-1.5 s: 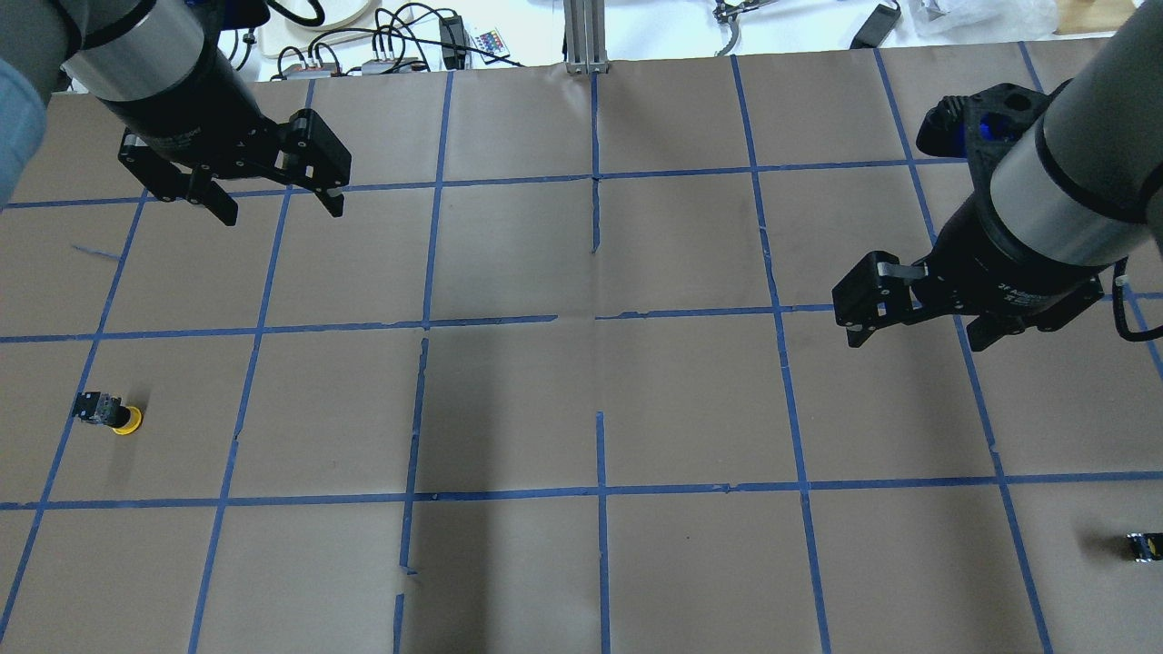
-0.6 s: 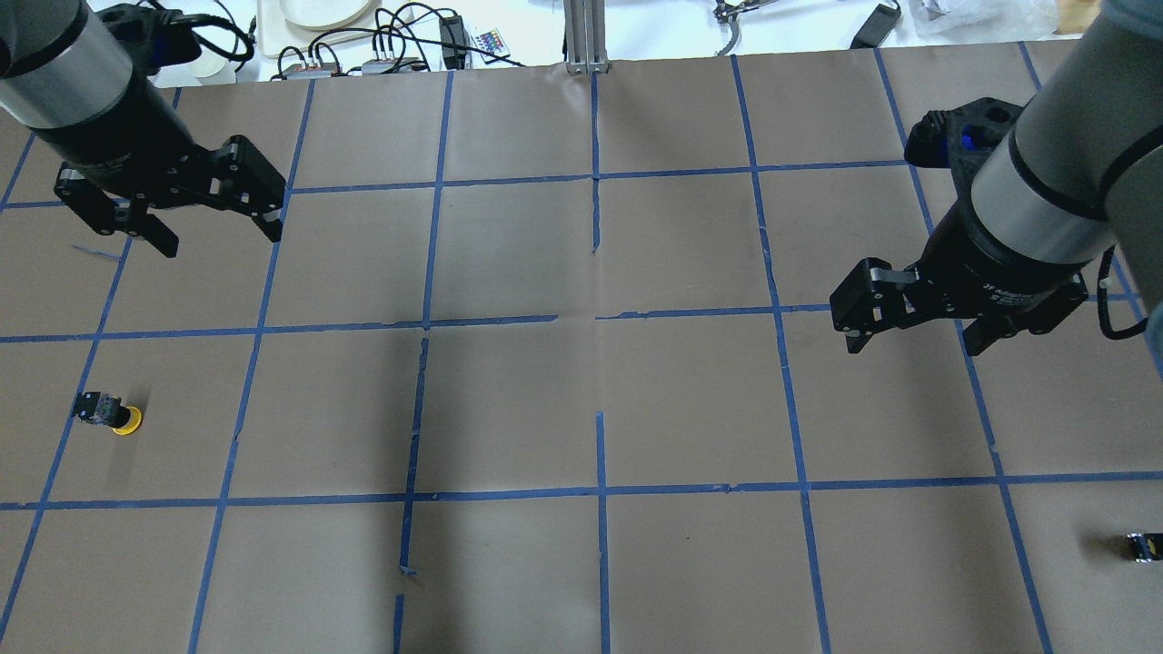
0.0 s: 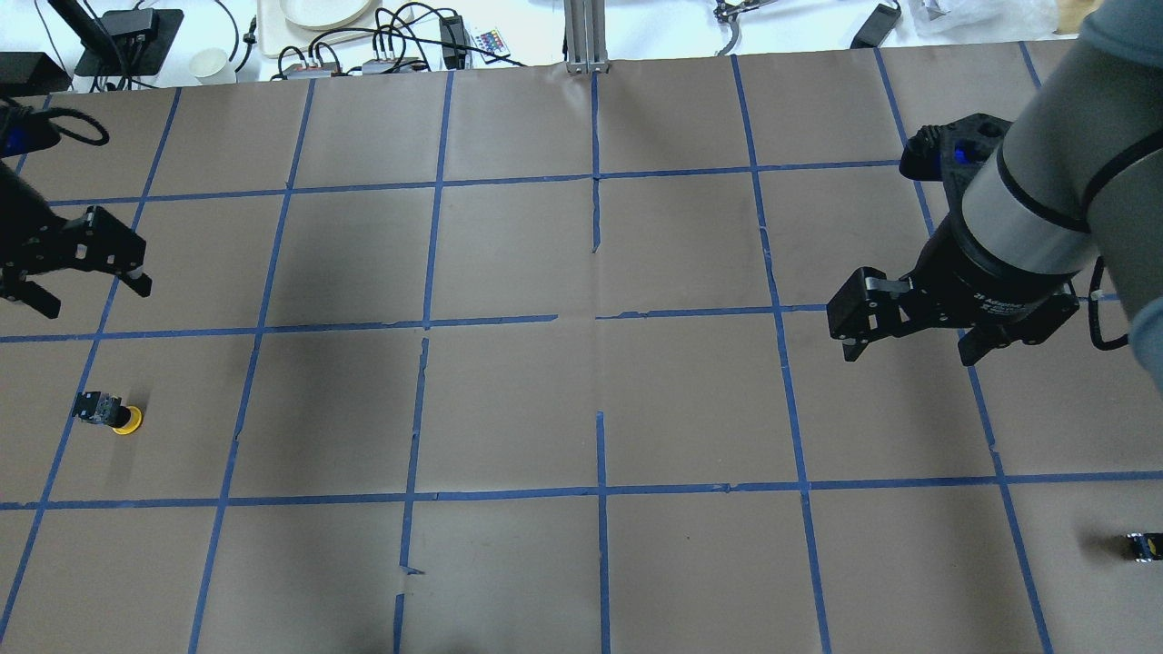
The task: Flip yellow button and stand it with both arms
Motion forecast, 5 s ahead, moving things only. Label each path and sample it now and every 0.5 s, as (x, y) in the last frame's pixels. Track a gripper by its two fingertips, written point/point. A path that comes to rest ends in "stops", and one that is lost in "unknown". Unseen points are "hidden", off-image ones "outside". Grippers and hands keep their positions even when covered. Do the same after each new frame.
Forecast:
yellow push button: (107, 412) (107, 412) (107, 412) (107, 412) (108, 411) (118, 394) (128, 378) (179, 328) (314, 212) (436, 84) hidden
robot's left gripper: (62, 309)/(147, 289) (30, 351)/(103, 338) (45, 398)/(112, 387) (52, 416)/(117, 408) (59, 416)/(117, 410) (81, 407)/(106, 404) (75, 386)/(98, 383) (130, 333)/(154, 330) (270, 205)/(289, 195) (413, 101)/(424, 75) outside
robot's right gripper: (852, 345)/(959, 349) (849, 342)/(955, 345) (853, 343)/(960, 346) (856, 345)/(964, 348) (855, 344)/(962, 347) (856, 346)/(964, 349) (851, 344)/(958, 347) (806, 320)/(906, 355) (732, 263)/(792, 356) (723, 176)/(754, 280) (723, 65)/(725, 171)

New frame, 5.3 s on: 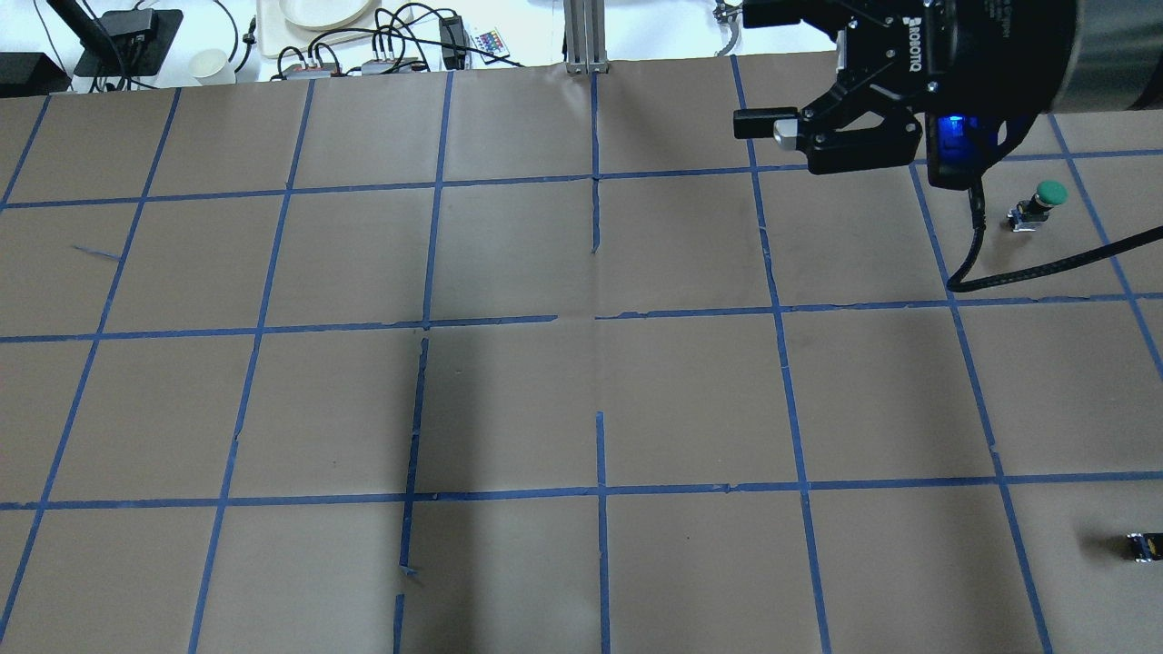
robot's right gripper: (736, 8)/(729, 111) outside outside outside outside outside outside outside outside outside outside

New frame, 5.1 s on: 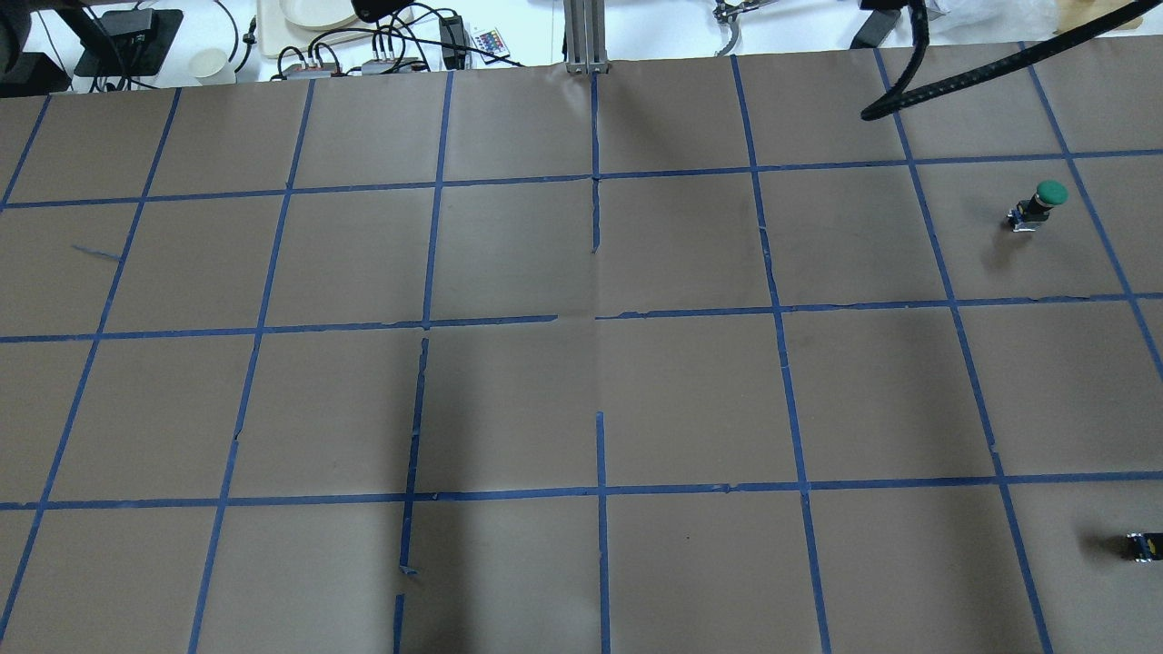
yellow push button: hidden hidden hidden hidden hidden (758, 89) (898, 241) (992, 287) (1067, 317) (1093, 338) (1094, 352)
robot's left gripper: outside outside outside outside (420, 100)/(456, 11) (332, 183)/(399, 138) (244, 213)/(336, 202) (253, 220)/(346, 219) (286, 216)/(378, 215) (288, 206)/(382, 208) (290, 204)/(384, 207)
robot's right gripper: outside outside outside outside outside (762, 52)/(773, 98) (880, 221)/(918, 244) (971, 258)/(1012, 267) (1061, 303)/(1097, 303) (1079, 319)/(1110, 317) (1087, 331)/(1115, 330)

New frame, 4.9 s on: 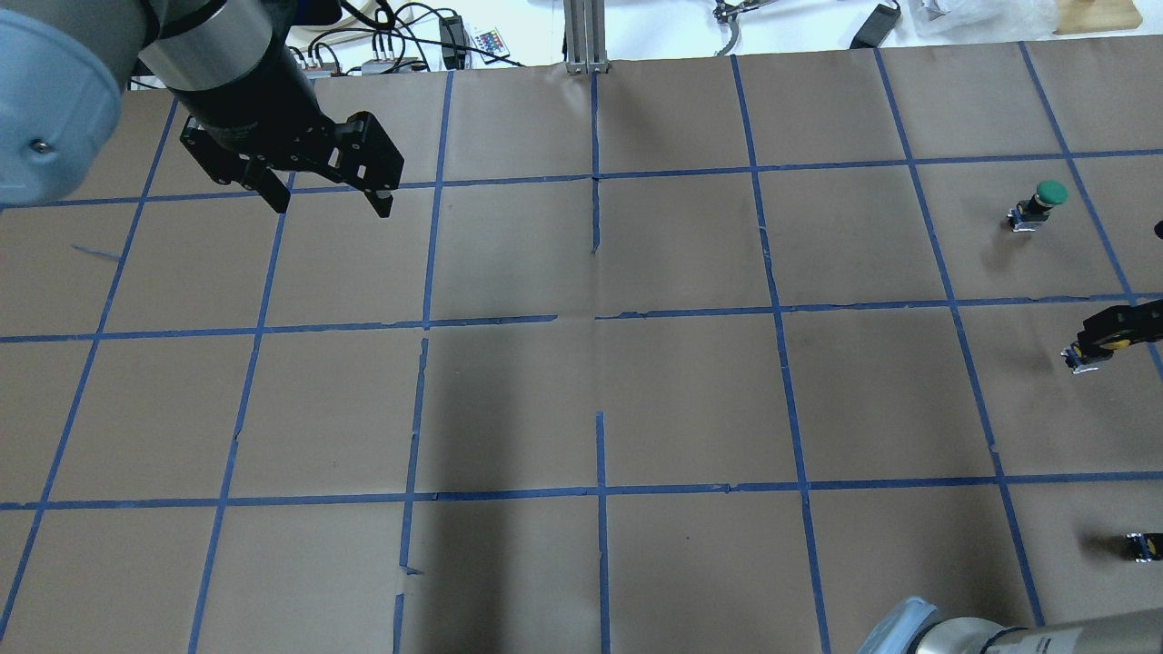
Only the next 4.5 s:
robot's left gripper: (290, 205)/(384, 207) (291, 204)/(385, 206) (291, 205)/(385, 206) (292, 217)/(387, 216) (296, 207)/(391, 199) (262, 199)/(358, 188) (247, 200)/(343, 191) (252, 200)/(349, 189) stops
robot's right gripper: (1085, 331)/(1114, 330) (1079, 339)/(1107, 338) (1074, 344)/(1102, 343) (1070, 346)/(1102, 345) (1082, 346)/(1153, 348) (1089, 298)/outside (957, 233)/(1050, 243) (800, 258)/(895, 258) (815, 248)/(913, 253) (825, 249)/(924, 255)

